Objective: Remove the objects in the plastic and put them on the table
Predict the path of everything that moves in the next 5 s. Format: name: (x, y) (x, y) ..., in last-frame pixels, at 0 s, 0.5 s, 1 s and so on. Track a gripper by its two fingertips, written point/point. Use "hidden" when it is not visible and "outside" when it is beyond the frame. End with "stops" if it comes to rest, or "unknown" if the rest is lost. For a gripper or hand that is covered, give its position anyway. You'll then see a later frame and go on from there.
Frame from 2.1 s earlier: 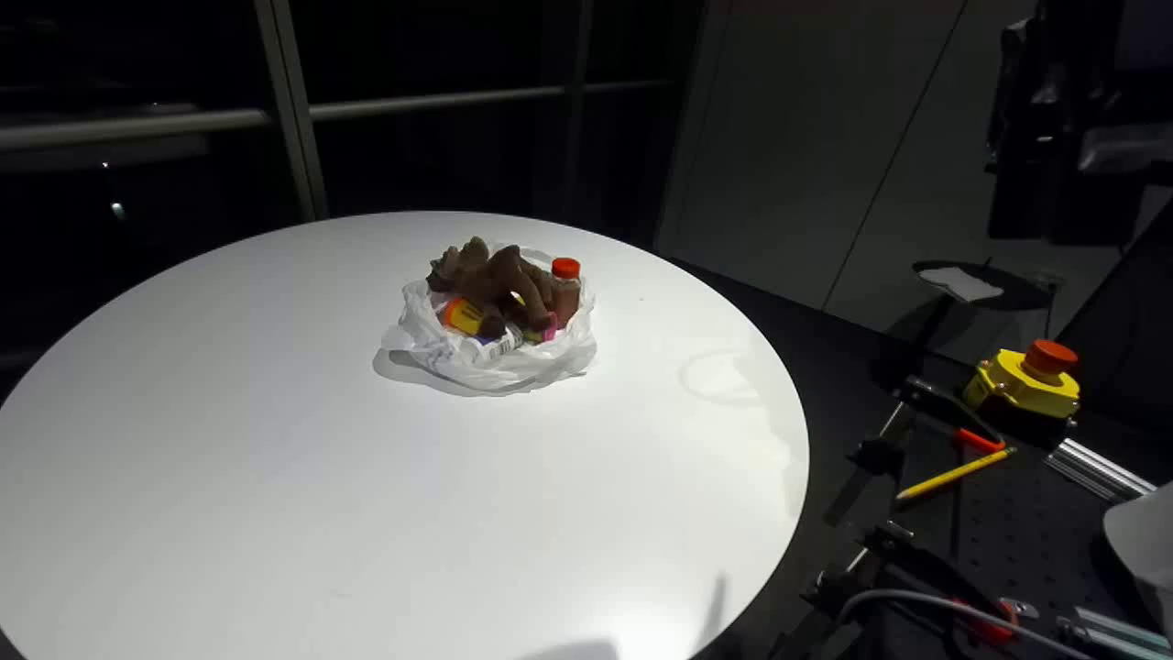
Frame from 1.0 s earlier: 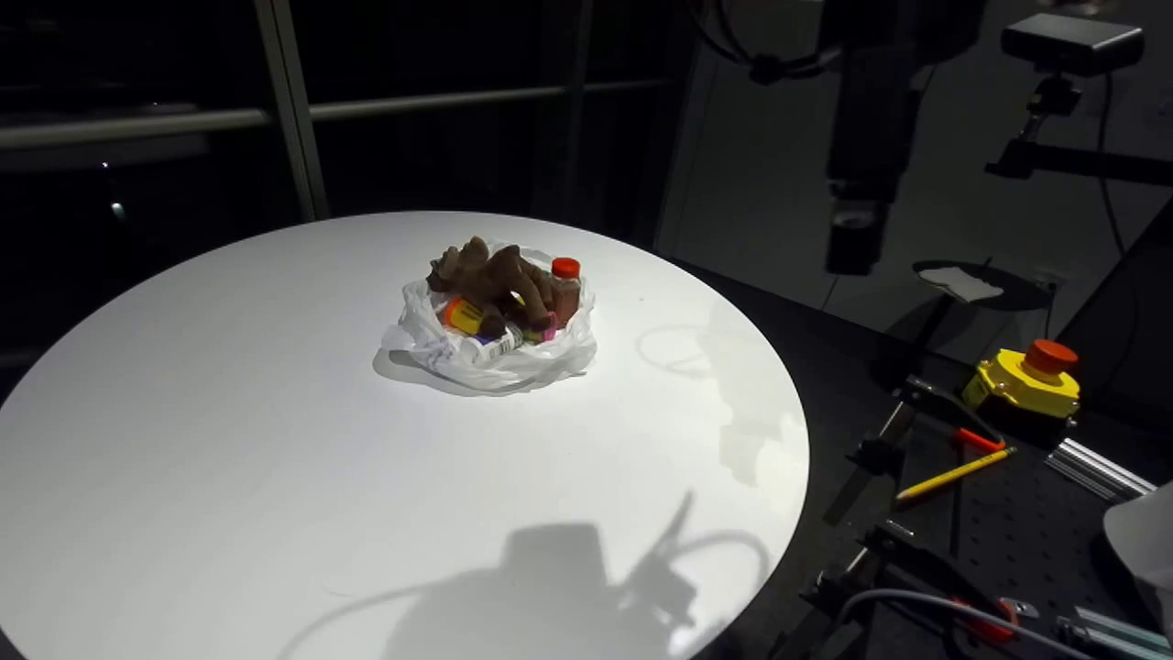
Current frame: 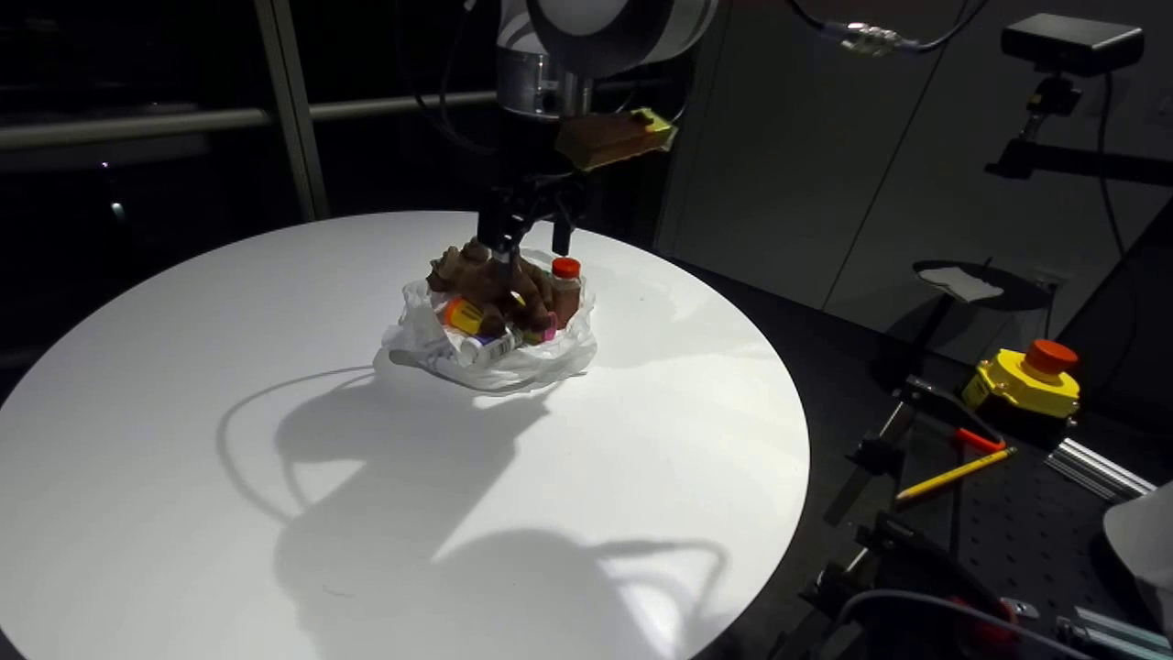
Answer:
brown plush animal: (495, 288) (495, 288) (495, 289) (492, 254) (500, 214) (586, 201) (669, 269) (667, 304) (647, 296) (634, 308) (634, 308)
gripper: (559, 253)/(511, 278) (523, 254)/(478, 278) (518, 261)/(483, 282) (510, 271)/(500, 277) (513, 199)/(504, 202) (599, 174)/(591, 176) (689, 263)/(681, 264) (680, 297)/(672, 297) (662, 263)/(631, 262) (639, 232)/(581, 229) (613, 263)/(557, 262)

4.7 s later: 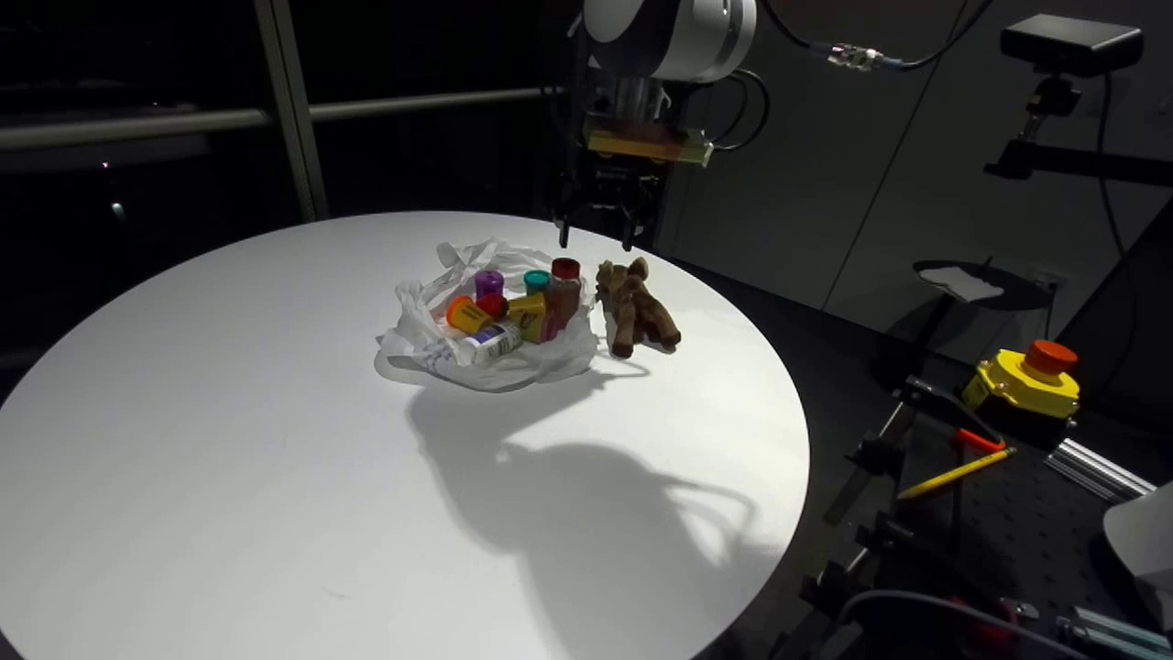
spice jar with red lid: (563, 295) (563, 295) (563, 295) (564, 285) (561, 252) (548, 250) (520, 366) (493, 430) (475, 460) stops
gripper: (626, 247)/(567, 245) (604, 266)/(549, 266) (583, 275)/(542, 276) (579, 273)/(552, 274) (573, 235)/(545, 234) (559, 226)/(525, 228) (532, 351)/(495, 363) (500, 399)/(464, 419) (482, 414)/(430, 445) (499, 325)/(431, 350) (563, 277)/(506, 288)

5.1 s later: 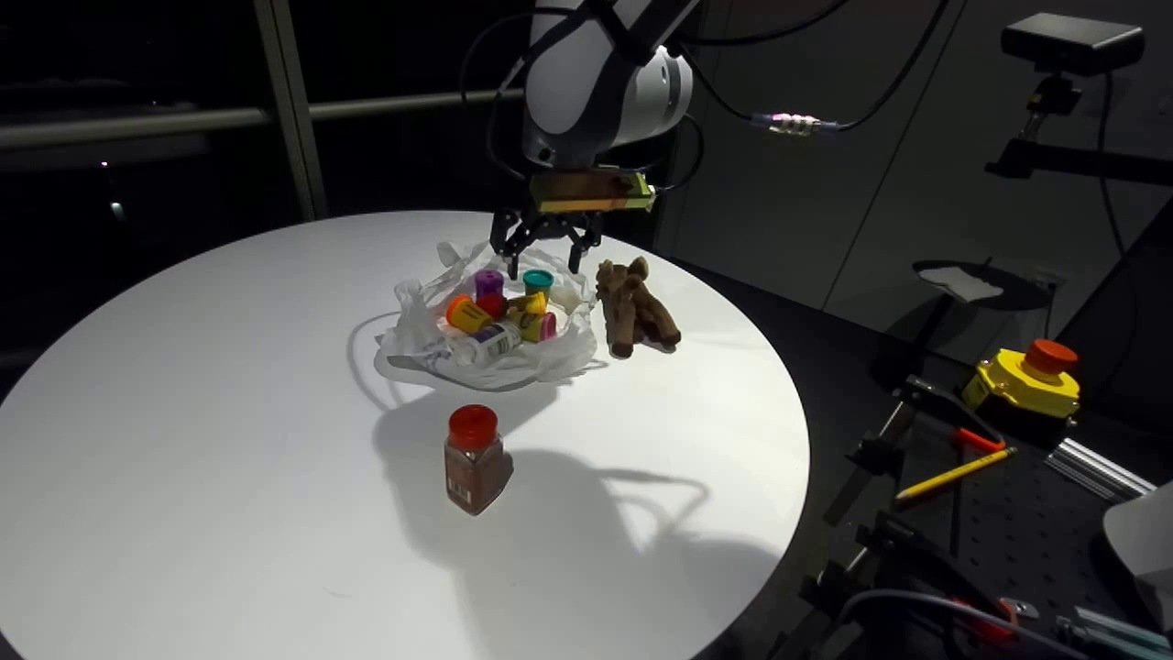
green tub with teal lid: (537, 288) (537, 288) (537, 288) (540, 290) (543, 292) (543, 292) (543, 292) (543, 291) (539, 277) (533, 264) (557, 289)
gripper: (570, 271)/(515, 278) (573, 275)/(520, 276) (565, 273)/(513, 270) (560, 285)/(533, 283) (546, 278)/(538, 277) (557, 269)/(519, 266) (568, 277)/(516, 275) (564, 289)/(526, 288) (559, 285)/(531, 284) (545, 246)/(513, 244) (585, 304)/(549, 307)

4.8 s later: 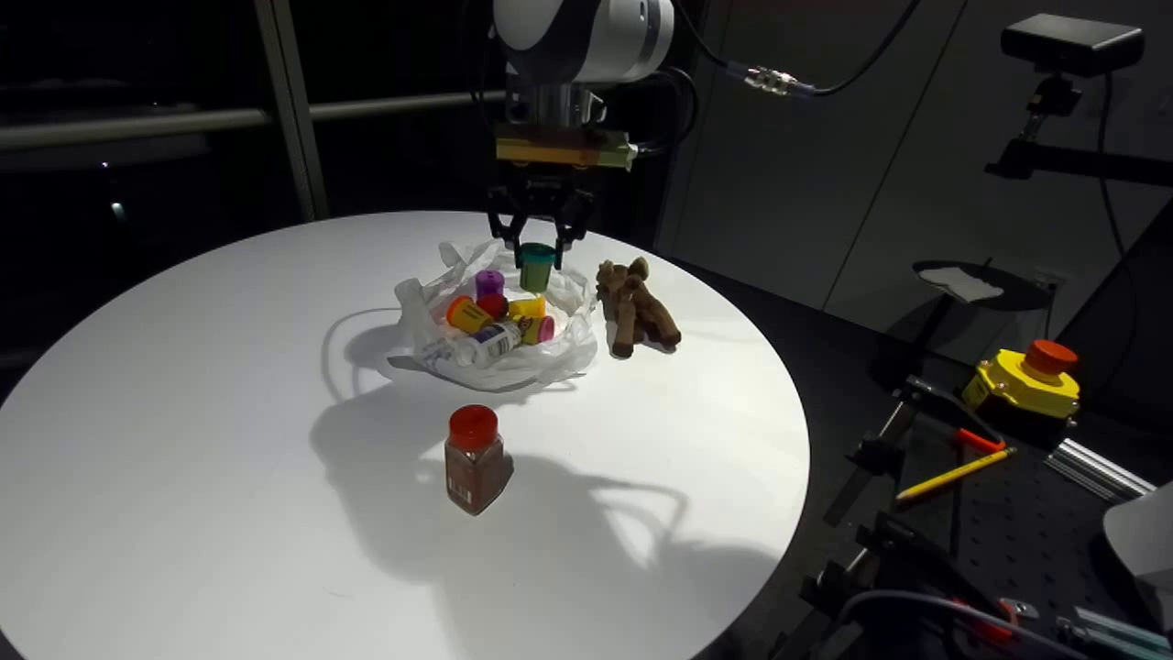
green tub with teal lid: (535, 268) (589, 322) (643, 376) stops
gripper: (558, 268)/(522, 268) (642, 353)/(606, 358) (663, 374)/(628, 377) (659, 352)/(609, 356) (611, 292)/(552, 302) (573, 287)/(519, 301) (553, 283)/(502, 290) (531, 277)/(480, 282) (518, 281)/(467, 285) (506, 286)/(479, 288) (507, 274)/(480, 276)

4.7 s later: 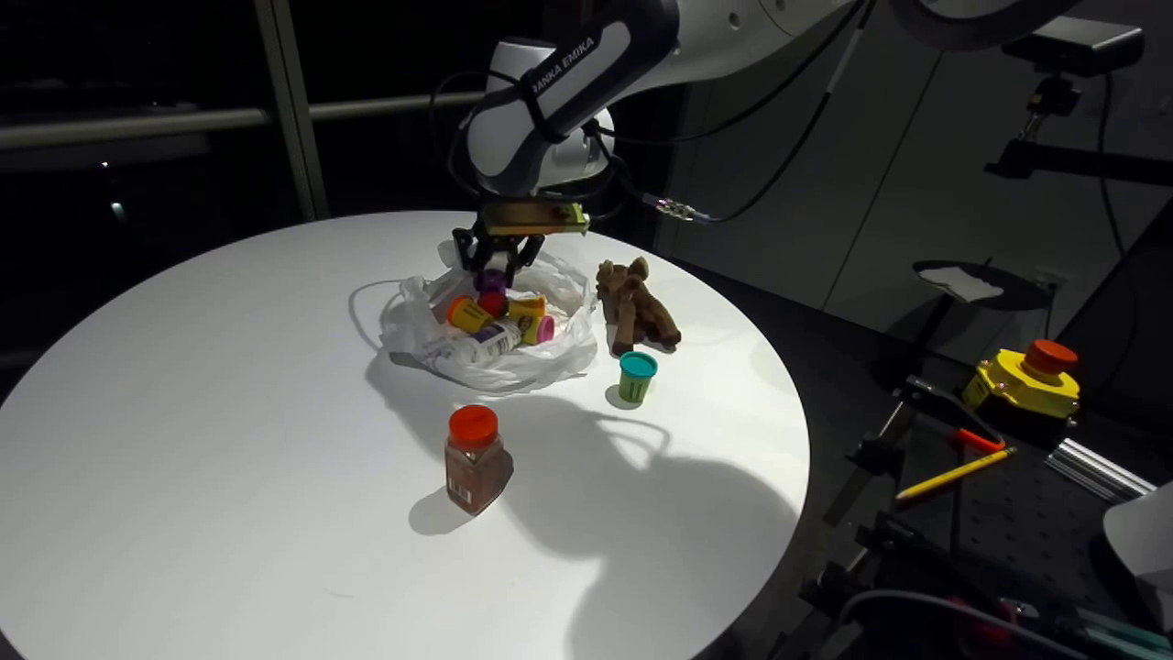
purple shaker: (493, 288) (492, 286) (492, 285) (515, 339) (552, 414) (620, 453) (635, 460) stops
gripper: (507, 284)/(480, 287) (503, 257)/(475, 258) (496, 247)/(464, 248) (532, 331)/(498, 337) (566, 402)/(532, 413) (642, 436)/(613, 457) (646, 420)/(590, 461) (601, 336)/(548, 369) (552, 314)/(502, 338) (522, 293)/(474, 314) (511, 304)/(464, 324)

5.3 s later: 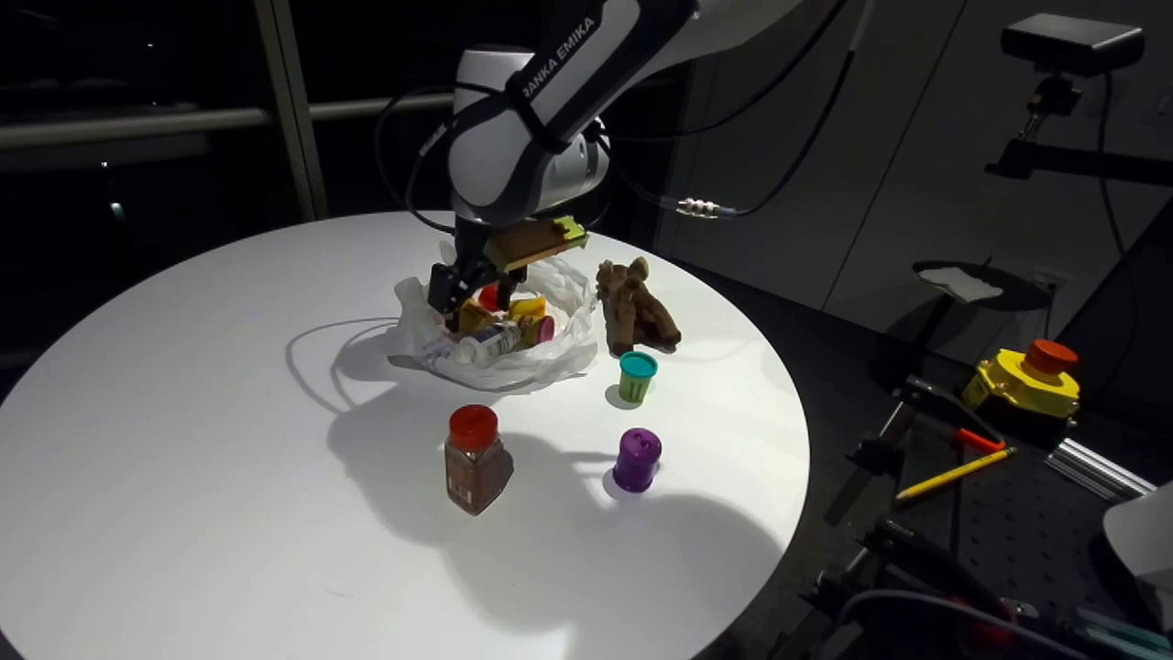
yellow tub with orange lid: (469, 315) (473, 319) (472, 307) (471, 294) (499, 331) (533, 380) (576, 442) (606, 495) (588, 502) stops
gripper: (501, 308)/(455, 329) (499, 310)/(457, 332) (481, 312)/(460, 323) (477, 297)/(455, 307) (493, 309)/(469, 318) (537, 381)/(511, 395) (621, 467)/(596, 486) (610, 490)/(583, 509) (607, 461)/(555, 494) (574, 365)/(509, 379) (565, 302)/(500, 305)

